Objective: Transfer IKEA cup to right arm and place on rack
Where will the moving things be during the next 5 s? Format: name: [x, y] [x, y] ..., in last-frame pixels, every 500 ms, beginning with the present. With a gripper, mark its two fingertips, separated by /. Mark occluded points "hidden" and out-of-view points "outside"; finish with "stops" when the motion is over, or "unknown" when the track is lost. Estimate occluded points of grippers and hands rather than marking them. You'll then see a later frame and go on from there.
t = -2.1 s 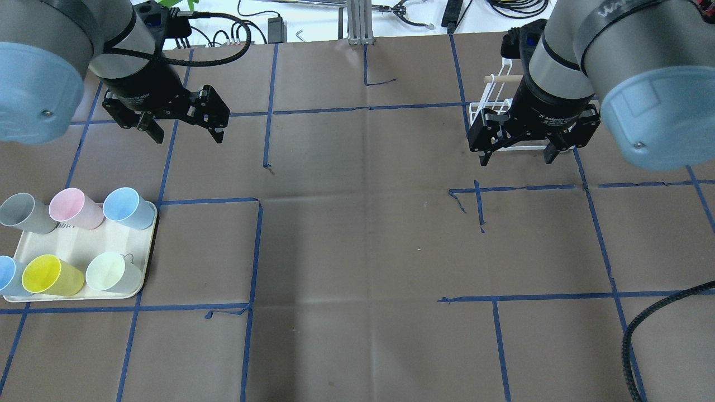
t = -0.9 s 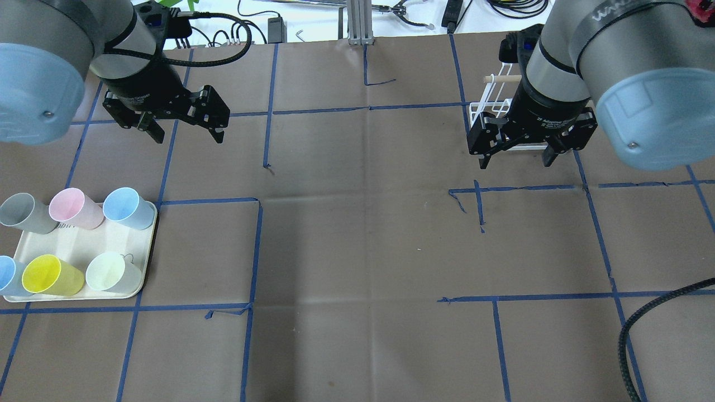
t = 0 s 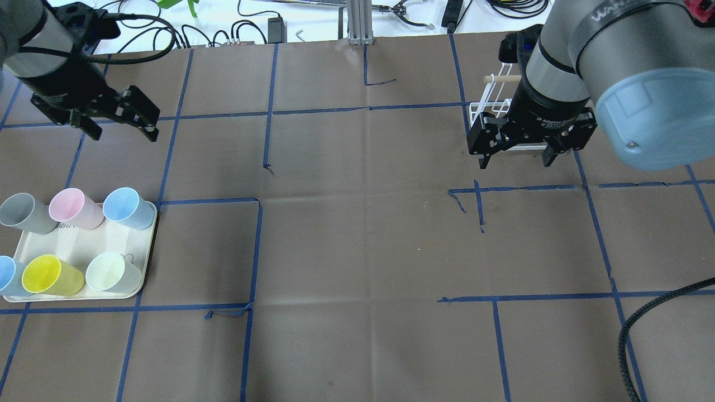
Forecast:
light blue cup: [128, 209] [128, 209] [128, 209] [128, 209] [128, 209] [129, 210] [120, 204] [102, 187] [70, 139] [144, 73] [229, 48]
robot's left gripper: [103, 136]/[155, 137] [63, 150]/[112, 152] [87, 162]/[132, 164] [115, 185]/[155, 186] [117, 199]/[156, 199] [121, 206]/[153, 205] [128, 209]/[138, 209] [115, 184]/[116, 184] [83, 134]/[84, 134] [155, 69]/[156, 69] [243, 35]/[244, 35]
robot's right gripper: [484, 165]/[541, 163] [484, 164]/[541, 163] [484, 164]/[541, 163] [483, 165]/[541, 163] [483, 165]/[541, 164] [484, 165]/[541, 163] [484, 165]/[541, 164] [481, 160]/[538, 159] [444, 126]/[495, 130] [409, 103]/[450, 123] [404, 81]/[430, 121]

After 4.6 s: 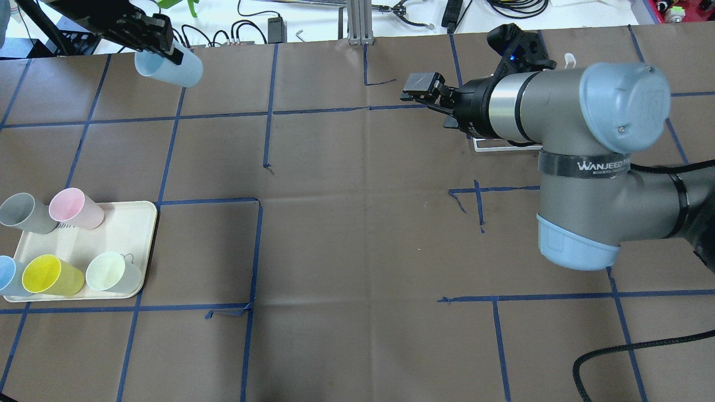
light blue cup: [169, 65] [251, 41] [296, 60] [330, 90] [356, 119] [356, 125] stops
robot's left gripper: [180, 59]/[181, 59] [260, 37]/[261, 37] [301, 66]/[302, 66] [343, 104]/[343, 105] [363, 135]/[364, 136] [362, 140]/[363, 140] [362, 139]/[363, 140] [362, 138]/[363, 139] [362, 138]/[363, 139] [362, 137]/[362, 138] [348, 129]/[364, 138]
robot's right gripper: [406, 95]/[444, 121] [404, 79]/[426, 124] [405, 82]/[413, 133] [401, 87]/[406, 139] [388, 94]/[395, 145] [380, 92]/[386, 143] [373, 93]/[380, 145] [365, 93]/[373, 144] [361, 93]/[369, 143] [357, 98]/[364, 138] [356, 100]/[362, 136]

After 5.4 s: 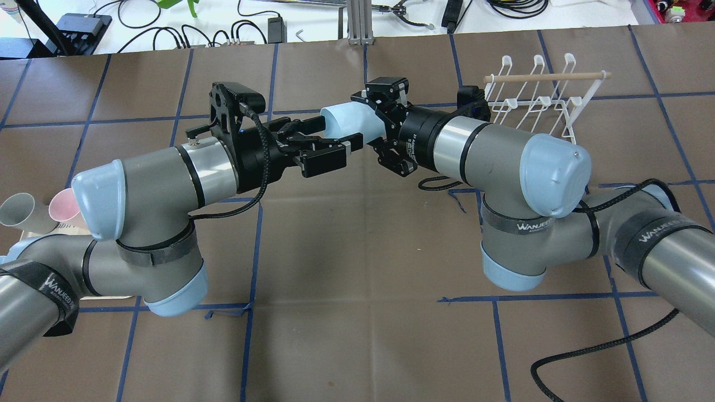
light blue cup: [354, 123] [371, 91] [413, 63] [448, 47] [475, 40] [502, 33] [502, 50] [500, 69] [499, 78] stops
robot's left gripper: [327, 122]/[361, 138] [281, 106]/[317, 115] [219, 100]/[255, 96] [173, 99]/[217, 88] [138, 133]/[194, 126] [144, 144]/[204, 138] [162, 148]/[218, 143] [164, 148]/[219, 143] [161, 149]/[217, 144] [127, 161]/[181, 161] [61, 214]/[112, 215]
robot's right gripper: [356, 96]/[363, 133] [371, 63]/[378, 98] [416, 34]/[429, 62] [457, 1]/[482, 15] outside [490, 15]/[519, 13] [501, 23]/[530, 22] [499, 36]/[527, 36] [494, 36]/[533, 35] [496, 23]/[537, 23] outside/[534, 0]

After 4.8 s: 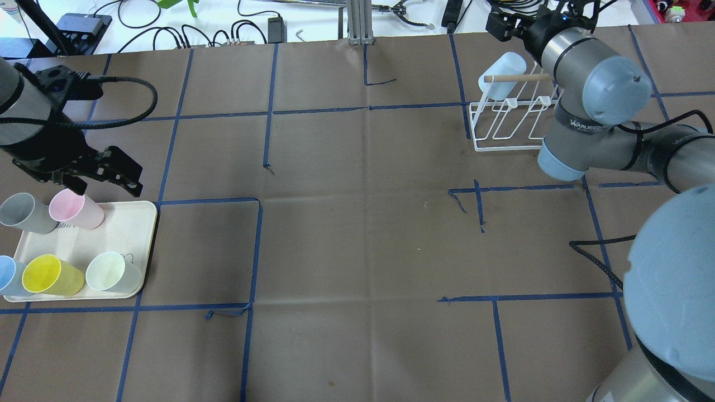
white cup: [113, 274] [113, 274] [113, 274] [113, 274] [113, 274] [109, 274] [90, 262] [76, 178] [89, 95] [189, 29] [256, 30]
robot's left gripper: [87, 190]/[138, 191] [49, 234]/[97, 235] [70, 249]/[116, 249] [100, 262]/[142, 263] [107, 268]/[147, 269] [110, 278]/[130, 279] [103, 262]/[104, 262] [50, 190]/[52, 190] [98, 87]/[99, 87] [198, 27]/[199, 27] [268, 38]/[269, 38]
robot's right gripper: [495, 10]/[537, 10] [469, 2]/[513, 8] [434, 24]/[468, 52] [408, 21]/[428, 64] [411, 7]/[417, 58] [410, 6]/[414, 57] [407, 17]/[412, 66] [408, 16]/[413, 65] [408, 21]/[413, 70] [416, 30]/[415, 82] [417, 41]/[417, 92]

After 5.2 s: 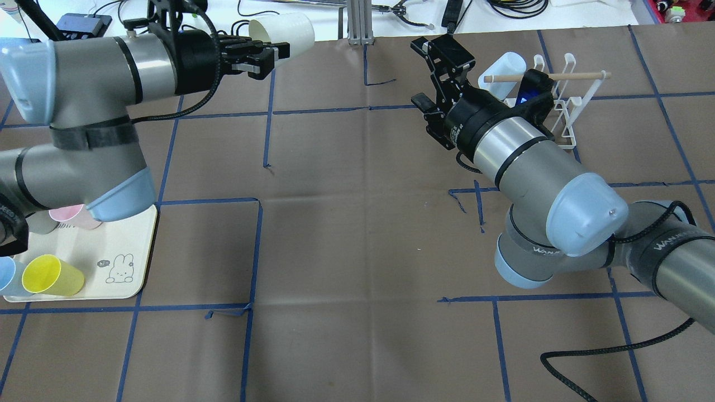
white cup: [281, 36] [317, 67] [329, 78] [331, 80] [332, 80] [332, 80] [332, 80] [332, 81] [332, 82] [331, 83] [338, 80]
robot's left gripper: [290, 50]/[291, 50] [324, 83]/[325, 84] [335, 95]/[336, 95] [338, 96]/[339, 97] [338, 96]/[339, 96] [338, 95]/[339, 96] [337, 95]/[339, 96] [337, 95]/[338, 96] [336, 92]/[337, 93] [325, 84]/[342, 92] [281, 74]/[318, 88]
robot's right gripper: [417, 44]/[416, 94] [413, 53]/[413, 103] [391, 65]/[392, 115] [368, 64]/[371, 113] [356, 54]/[359, 104] [343, 47]/[348, 96] [340, 42]/[344, 90] [338, 47]/[341, 89] [336, 55]/[339, 85] stops

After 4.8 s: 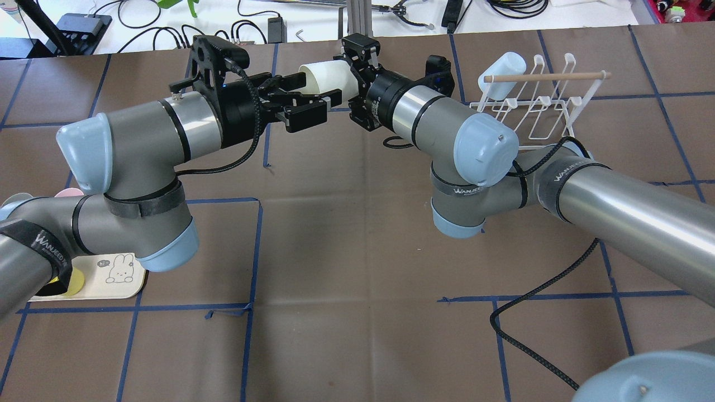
white cup: [331, 83] [351, 73] [405, 35] [471, 16] [531, 8] [568, 3] [570, 16] [576, 27] [578, 36] [572, 46] [565, 59]
robot's left gripper: [307, 78]/[339, 93] [239, 72]/[277, 81] [179, 81]/[221, 77] [159, 101]/[208, 98] [150, 119]/[206, 117] [160, 120]/[218, 119] [160, 124]/[218, 123] [156, 123]/[214, 122] stops
robot's right gripper: [336, 55]/[339, 84] [358, 42]/[361, 69] outside/[419, 24] outside outside outside outside outside [573, 2]/[599, 0] [567, 15]/[592, 13] [560, 22]/[597, 20]

